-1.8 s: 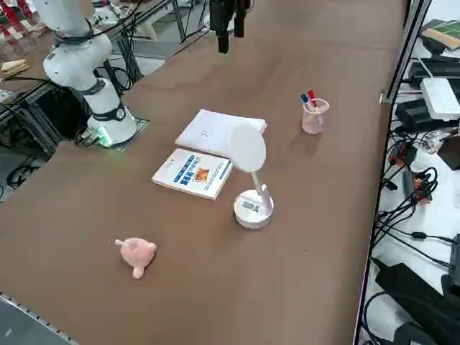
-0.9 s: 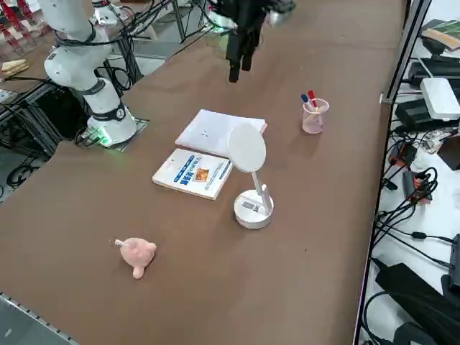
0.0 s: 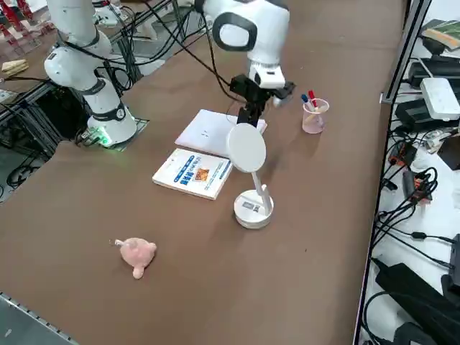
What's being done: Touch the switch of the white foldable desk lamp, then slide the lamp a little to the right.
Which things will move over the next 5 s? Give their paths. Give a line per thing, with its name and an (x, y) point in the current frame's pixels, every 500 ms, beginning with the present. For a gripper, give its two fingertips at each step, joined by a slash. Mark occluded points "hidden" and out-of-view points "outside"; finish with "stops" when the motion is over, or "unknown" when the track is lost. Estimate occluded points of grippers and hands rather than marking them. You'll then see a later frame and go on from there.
gripper: (241, 142)/(253, 130) (241, 158)/(250, 147) (246, 175)/(254, 165) (246, 186)/(254, 175) (248, 190)/(255, 180) (252, 192)/(258, 182) (253, 195)/(260, 184) (252, 196)/(259, 185) (252, 196)/(259, 185) (253, 196)/(260, 185) (260, 185)/(266, 175)

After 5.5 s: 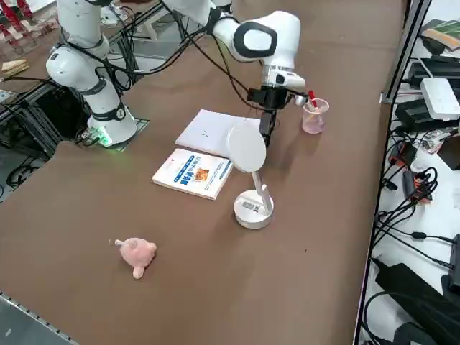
gripper: (261, 152)/(266, 147) (262, 130)/(261, 127) (266, 123)/(256, 120) (273, 131)/(254, 127) (288, 146)/(266, 142) (289, 162)/(265, 156) (288, 171)/(261, 165) (278, 189)/(252, 181) (272, 197)/(249, 189) (266, 200)/(252, 195) (265, 198)/(256, 195)

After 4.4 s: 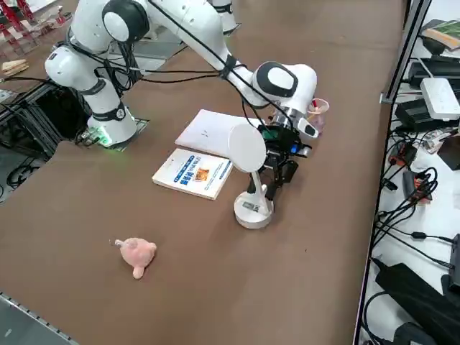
white foldable desk lamp: (251, 175) (251, 175) (248, 173) (242, 171) (236, 168) (221, 172) (206, 175) (195, 178) (196, 182) (196, 185) (199, 185)
gripper: (267, 200)/(251, 194) (265, 199)/(255, 195) (264, 196)/(259, 195) (261, 194)/(257, 193) (249, 193)/(245, 191) (228, 207)/(225, 204) (213, 208)/(212, 205) (204, 207)/(203, 204) (202, 209)/(201, 206) (205, 213)/(203, 206) (208, 214)/(204, 204)

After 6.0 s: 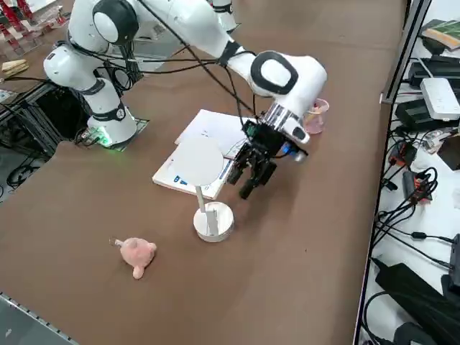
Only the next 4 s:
gripper: (243, 196)/(232, 182) (275, 145)/(258, 137) (268, 103)/(253, 94) (250, 57)/(241, 47) (209, 29)/(212, 19) (190, 11)/(202, 1) (201, 18)/(215, 3) (203, 19)/(220, 7) (206, 20)/(224, 9)

